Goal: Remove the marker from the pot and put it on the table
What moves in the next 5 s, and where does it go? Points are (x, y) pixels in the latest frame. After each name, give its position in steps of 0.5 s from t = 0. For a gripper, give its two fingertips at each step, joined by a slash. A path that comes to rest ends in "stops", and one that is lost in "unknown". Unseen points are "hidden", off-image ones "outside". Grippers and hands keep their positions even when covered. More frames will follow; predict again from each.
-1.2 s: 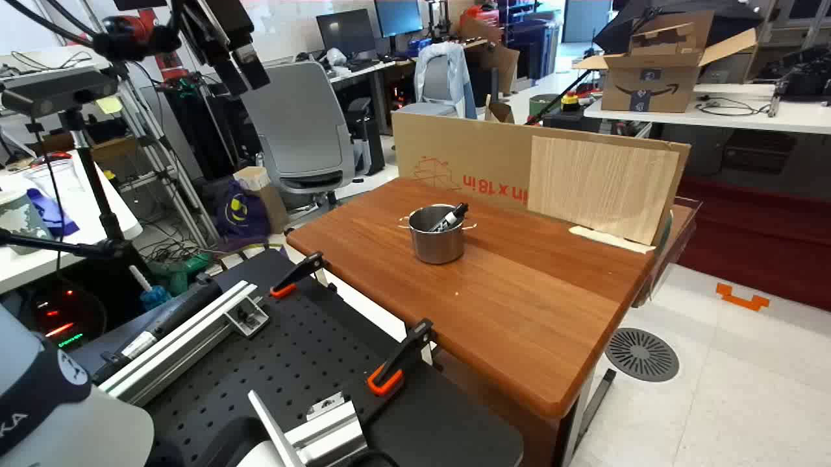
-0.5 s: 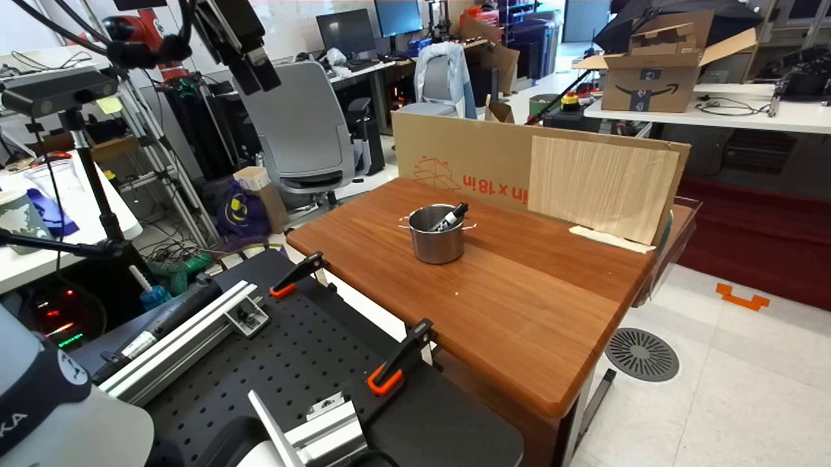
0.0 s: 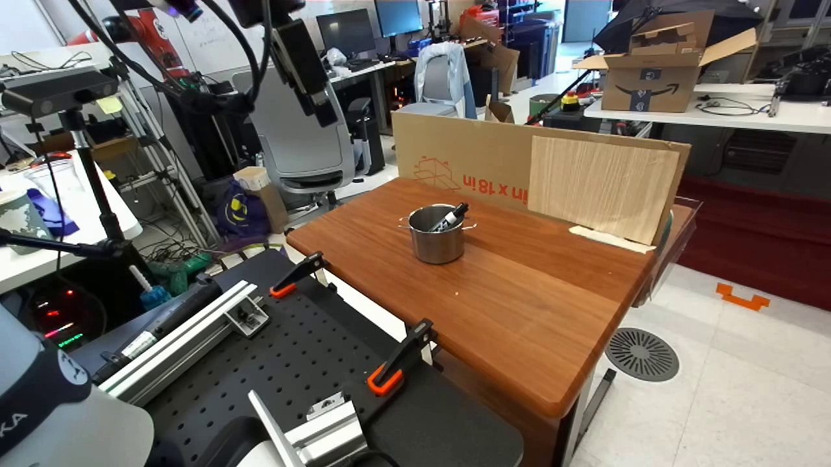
black and white marker: (448, 221) (448, 221) (448, 221) (448, 221) (448, 219) (447, 215) (446, 212) (431, 197) (407, 176) (387, 163) (379, 188)
gripper: (331, 124)/(316, 114) (389, 149)/(379, 128) (434, 187)/(429, 160) (459, 207)/(458, 180) (461, 219)/(461, 196) (464, 212)/(464, 204) (467, 206)/(467, 200) (459, 188)/(459, 182) (444, 140)/(442, 135) (395, 141)/(393, 136) (384, 169)/(382, 165)

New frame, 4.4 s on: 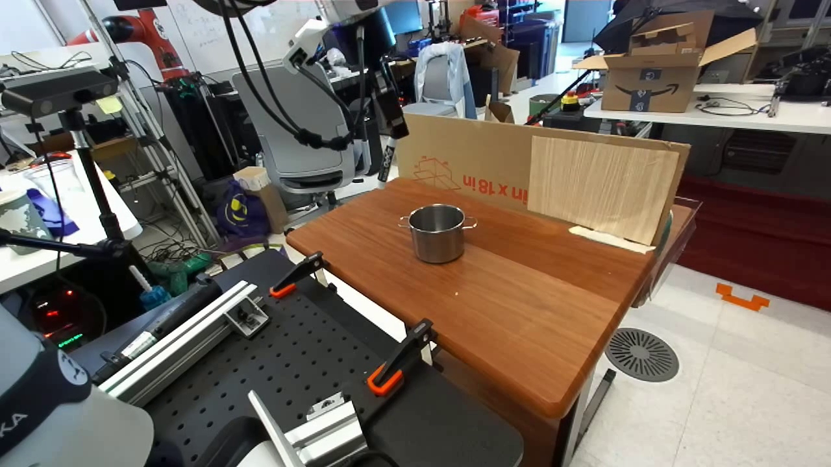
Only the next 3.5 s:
black and white marker: (388, 158) (381, 183) (378, 200) (383, 205) (388, 209) stops
gripper: (405, 134)/(403, 130) (382, 166)/(380, 162) (399, 177)/(396, 173) (411, 185)/(408, 182) (417, 200)/(414, 197) (421, 206)/(417, 203) (425, 207)/(412, 198) (425, 201)/(409, 191)

